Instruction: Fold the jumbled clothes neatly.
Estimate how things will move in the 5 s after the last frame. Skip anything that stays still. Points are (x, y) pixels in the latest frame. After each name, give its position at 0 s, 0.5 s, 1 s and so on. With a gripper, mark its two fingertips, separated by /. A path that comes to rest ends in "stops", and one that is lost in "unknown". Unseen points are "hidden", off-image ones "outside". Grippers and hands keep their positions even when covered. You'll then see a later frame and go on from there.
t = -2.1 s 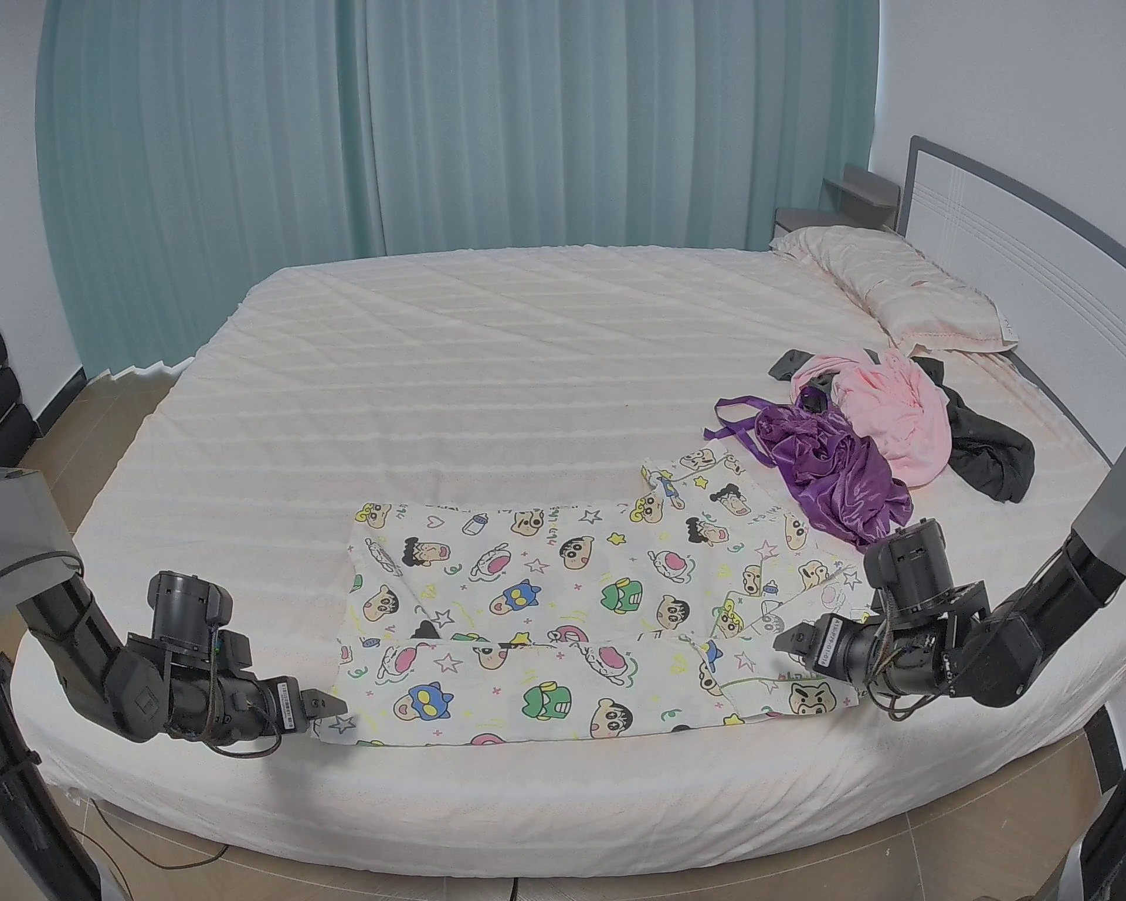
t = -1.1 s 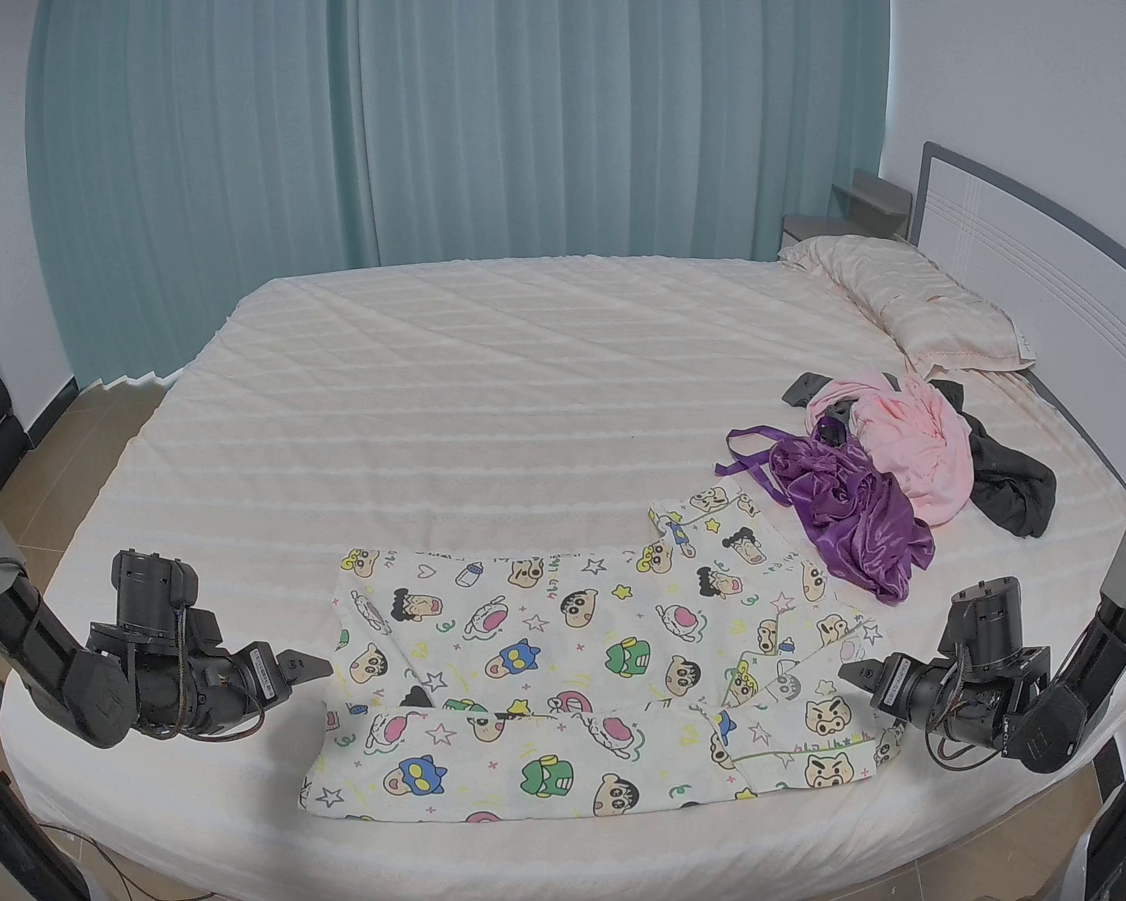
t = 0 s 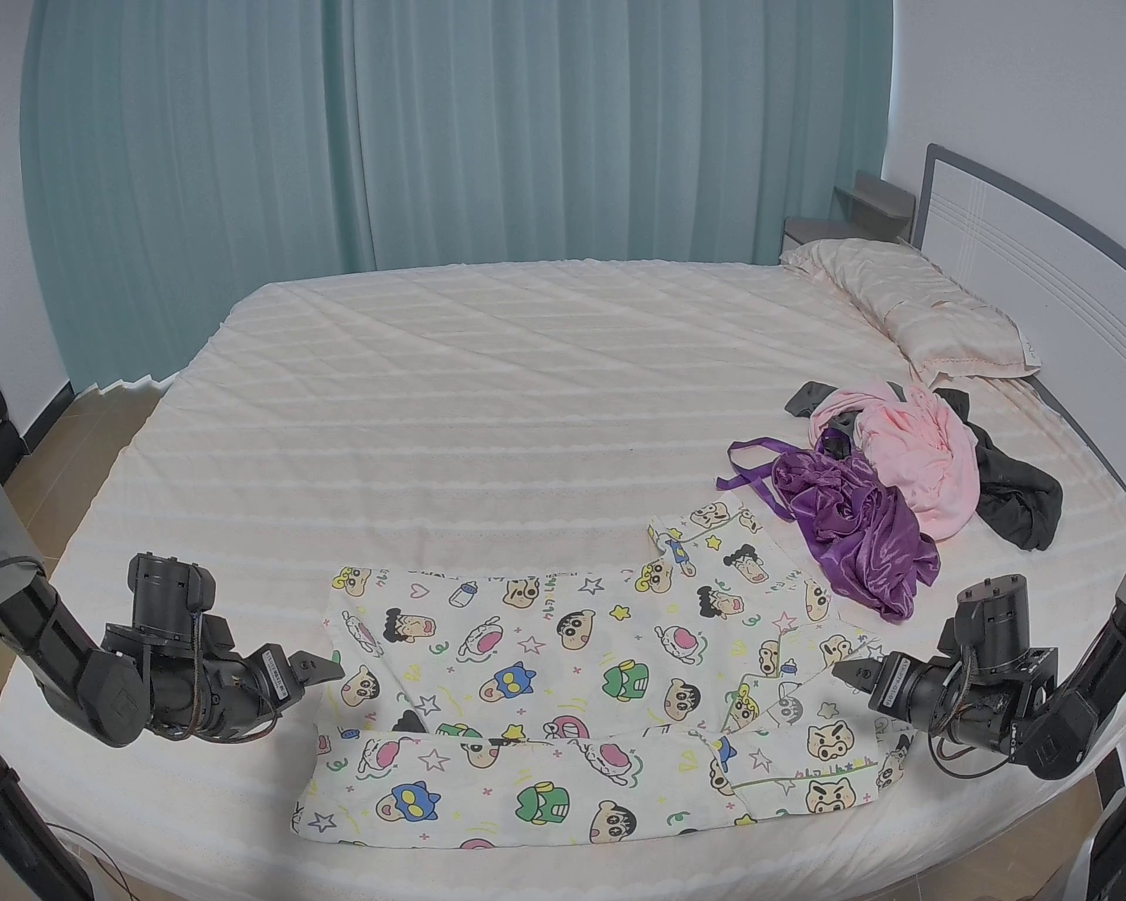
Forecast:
robot's left gripper: (278, 712)/(340, 674) (300, 686)/(361, 654) (310, 698)/(362, 672) (328, 704)/(331, 702) (312, 707)/(316, 705) (271, 697)/(328, 664) (269, 680)/(323, 641) (274, 685)/(328, 645) (273, 655)/(325, 614) (309, 604)/(361, 569) (330, 611)/(379, 578)
robot's right gripper: (839, 667)/(902, 694) (833, 672)/(896, 698) (829, 679)/(892, 704) (829, 681)/(892, 706) (829, 682)/(892, 707) (828, 682)/(892, 707) (828, 684)/(891, 708) (828, 684)/(891, 709) (828, 686)/(891, 710) (828, 687)/(892, 711) (821, 694)/(886, 717)

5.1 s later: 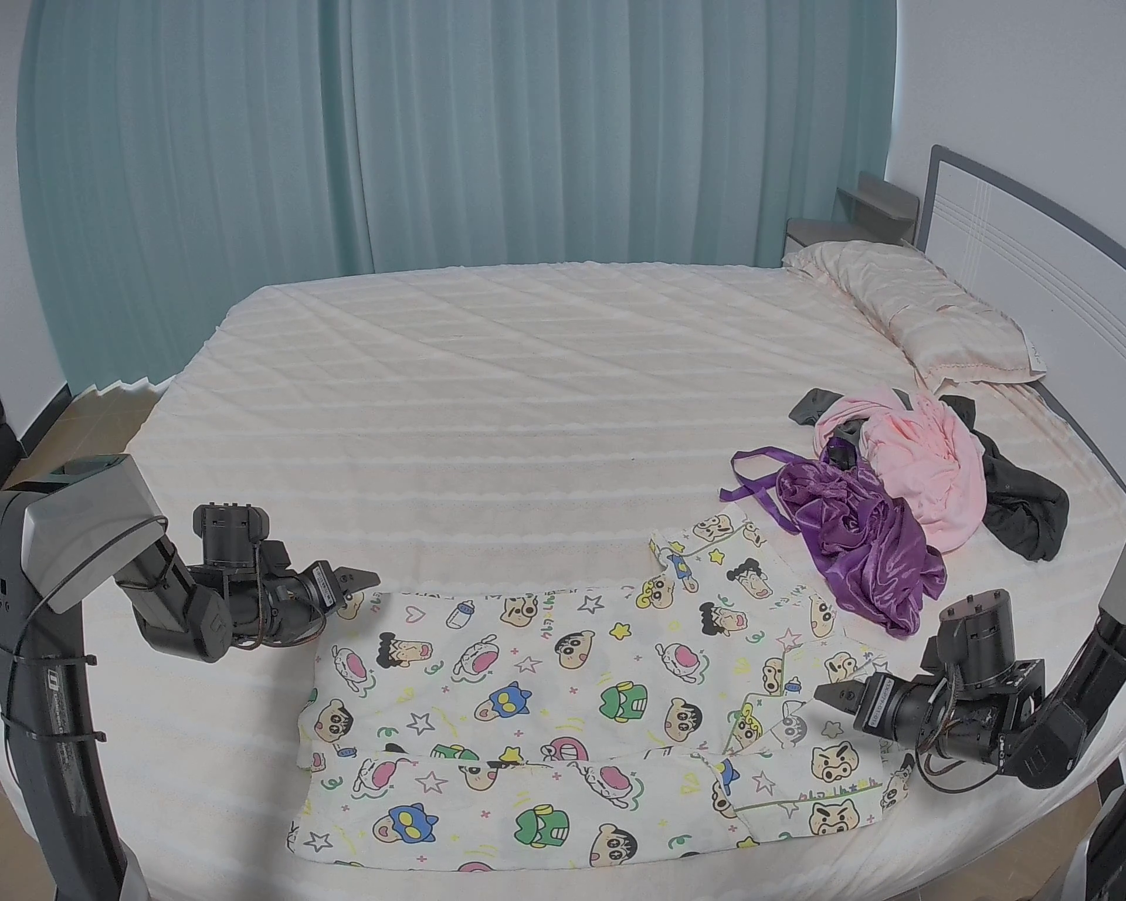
robot's left gripper: (333, 611)/(377, 580) (347, 593)/(350, 591) (341, 587)/(344, 585) (341, 589)/(343, 587) (341, 590)/(344, 588) (342, 587)/(345, 584) (332, 562)/(335, 560) (335, 562)/(338, 560) (329, 564)/(332, 563) (326, 581)/(330, 580) (319, 601)/(322, 600)
robot's right gripper: (821, 691)/(885, 714) (801, 590)/(861, 622) (763, 504)/(821, 535) (729, 539)/(788, 556) (722, 549)/(781, 564) (752, 558)/(756, 559) (763, 534)/(766, 535) (765, 520)/(769, 521) (774, 526)/(777, 527) (788, 537)/(791, 538) (809, 572)/(813, 573)

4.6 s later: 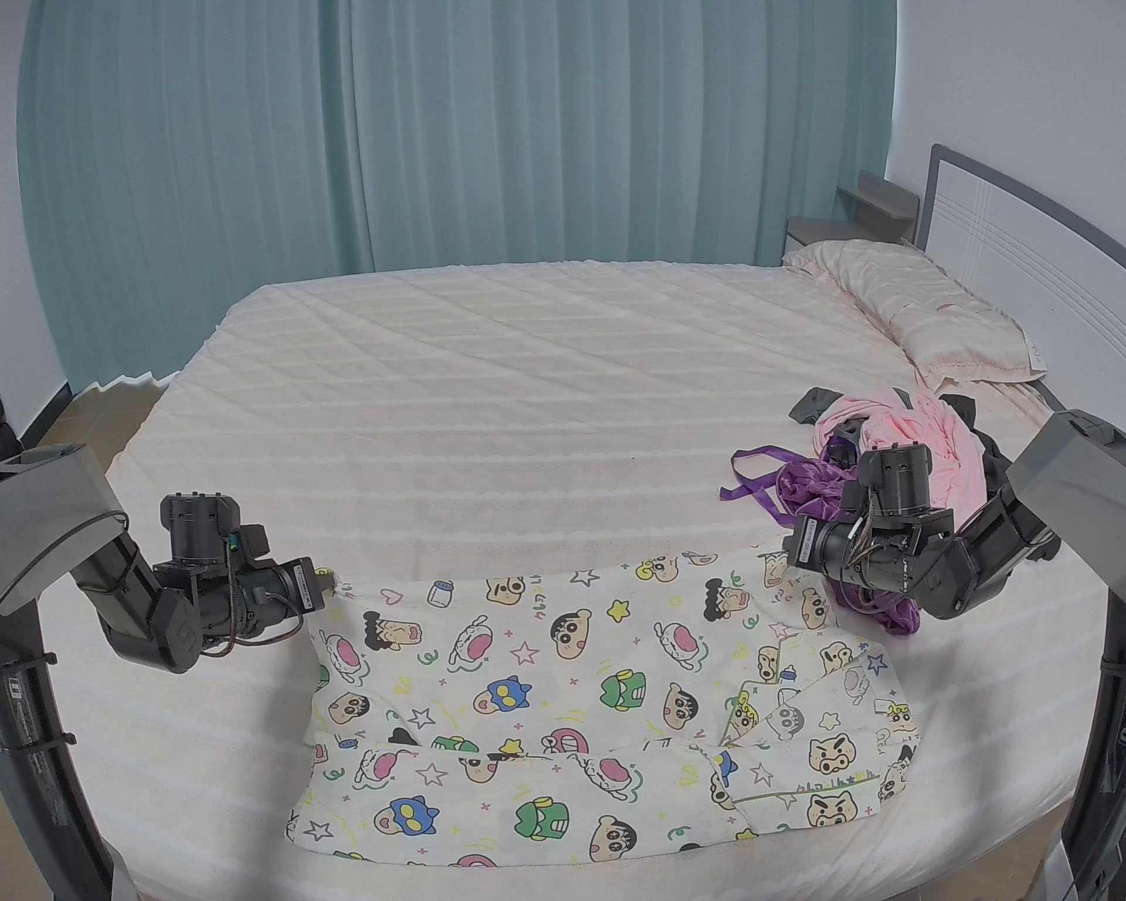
white cartoon-print pajama shirt: (600, 711) (601, 733) (602, 749) (602, 753) stops
robot's left gripper: (326, 581)/(329, 580) (318, 606)/(321, 606) (313, 668)/(317, 668) (310, 718)/(331, 722) (286, 727)/(349, 728) (276, 683)/(329, 655) (275, 687)/(329, 659) (277, 693)/(331, 666) (278, 696)/(332, 669) (278, 697)/(332, 671) (279, 689)/(330, 658)
robot's right gripper: (791, 541)/(794, 542) (812, 580)/(816, 581) (820, 653)/(823, 653) (813, 680)/(834, 680) (805, 678)/(860, 695) (791, 677)/(842, 698) (815, 685)/(818, 686) (835, 701)/(840, 704) (830, 675)/(881, 699) (774, 619)/(823, 649) (774, 630)/(817, 667)

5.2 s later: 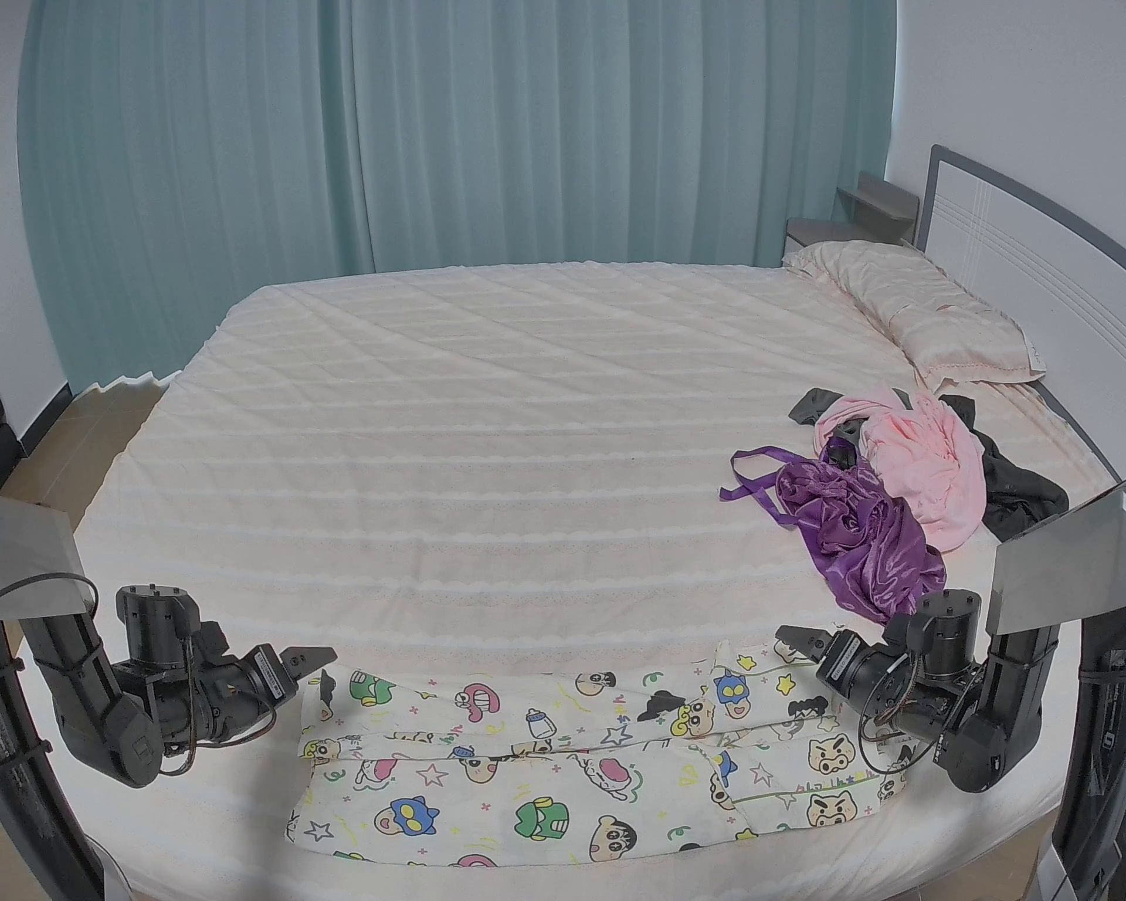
robot's left gripper: (282, 691)/(333, 654) (302, 727)/(355, 683) (299, 731)/(357, 698) (306, 743)/(364, 710) (332, 739)/(344, 732) (329, 723)/(332, 722) (324, 679)/(327, 677) (330, 599)/(333, 597) (338, 569)/(341, 567) (321, 656)/(324, 655) (312, 726)/(315, 726)
robot's right gripper: (782, 631)/(825, 669) (786, 645)/(830, 683) (787, 648)/(831, 686) (786, 648)/(830, 686) (786, 648)/(830, 685) (784, 624)/(831, 657) (741, 648)/(805, 661) (729, 638)/(795, 649) (728, 640)/(794, 653) (728, 639)/(793, 655) (733, 630)/(797, 650)

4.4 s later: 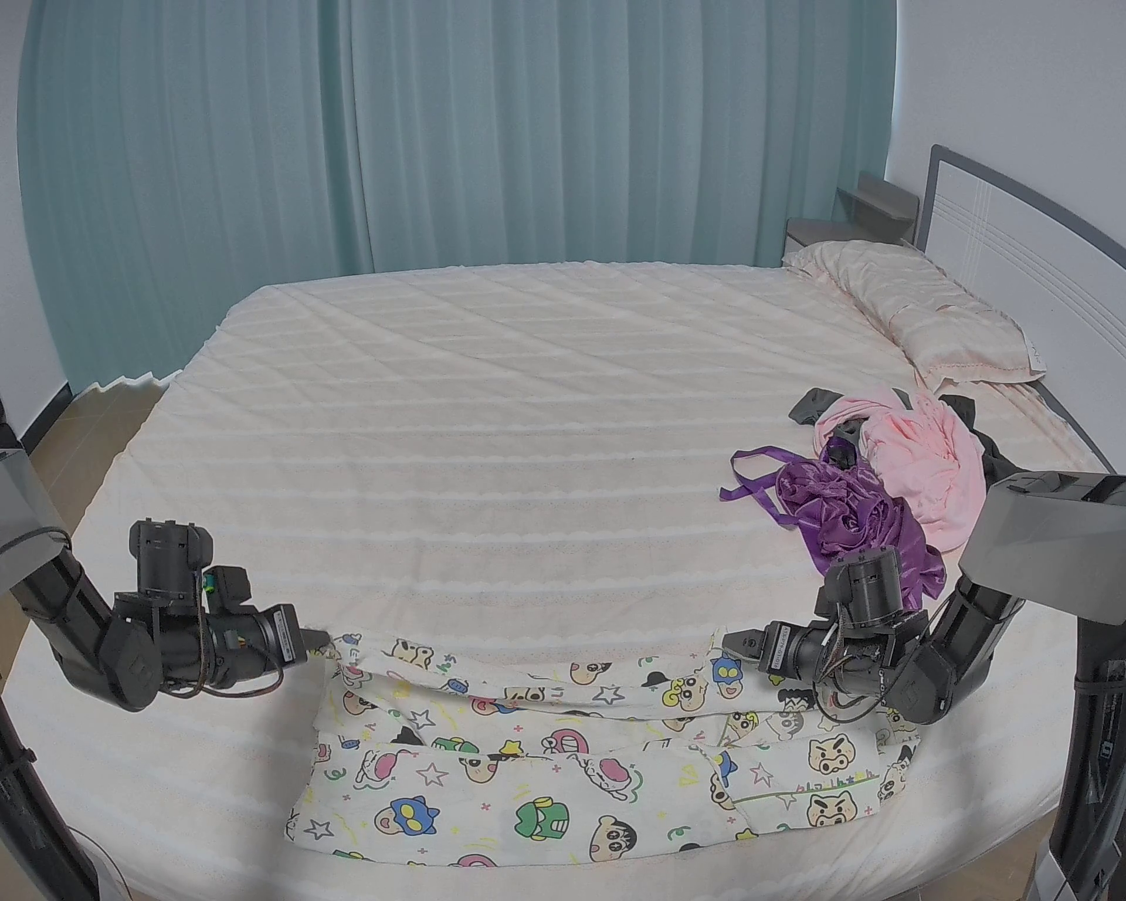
white cartoon-print pajama shirt: (595, 750) (597, 751) (599, 752) (600, 753) (600, 753) (599, 746) (597, 723) (599, 730) (600, 746) (600, 755) (600, 757)
robot's left gripper: (324, 638)/(328, 636) (311, 717)/(315, 717) (315, 740)/(318, 740) (315, 744)/(318, 744) (314, 745)/(318, 744) (307, 687)/(310, 686) (304, 593)/(307, 591) (307, 603)/(311, 601) (307, 673)/(311, 672) (309, 727)/(313, 726) (278, 743)/(345, 735)
robot's right gripper: (728, 639)/(793, 655) (731, 635)/(795, 653) (768, 625)/(831, 649) (797, 652)/(855, 687) (791, 675)/(824, 696) (811, 654)/(815, 657) (817, 588)/(821, 592) (825, 598)/(828, 601) (822, 662)/(826, 664) (829, 701)/(833, 703) (809, 693)/(868, 720)

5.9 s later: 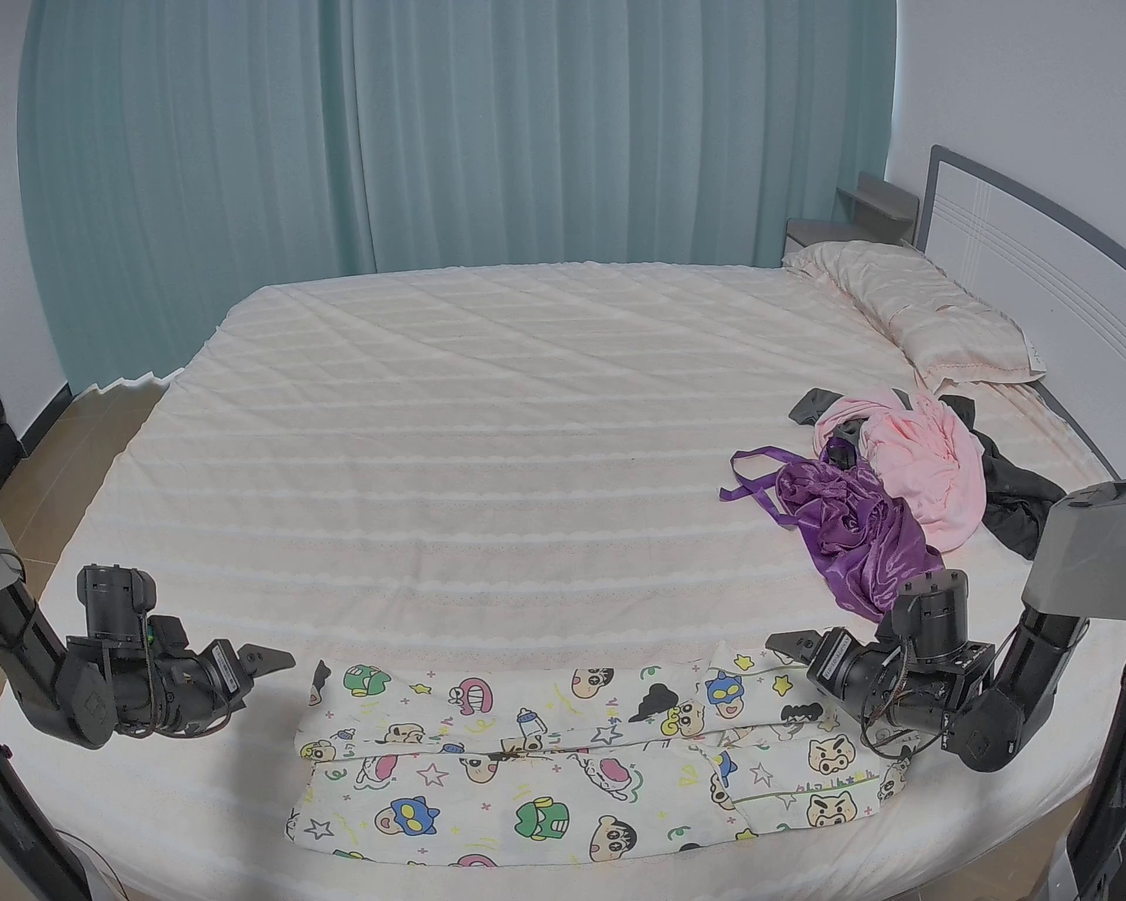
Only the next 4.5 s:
robot's left gripper: (242, 703)/(291, 663) (280, 670)/(330, 626) (294, 703)/(350, 669) (310, 723)/(329, 715) (319, 708)/(322, 706) (315, 698)/(318, 697) (284, 723)/(339, 693) (300, 674)/(350, 634) (329, 659)/(332, 657) (330, 636)/(332, 633)
robot's right gripper: (772, 640)/(821, 684) (795, 654)/(841, 697) (797, 669)/(842, 710) (793, 678)/(839, 717) stops

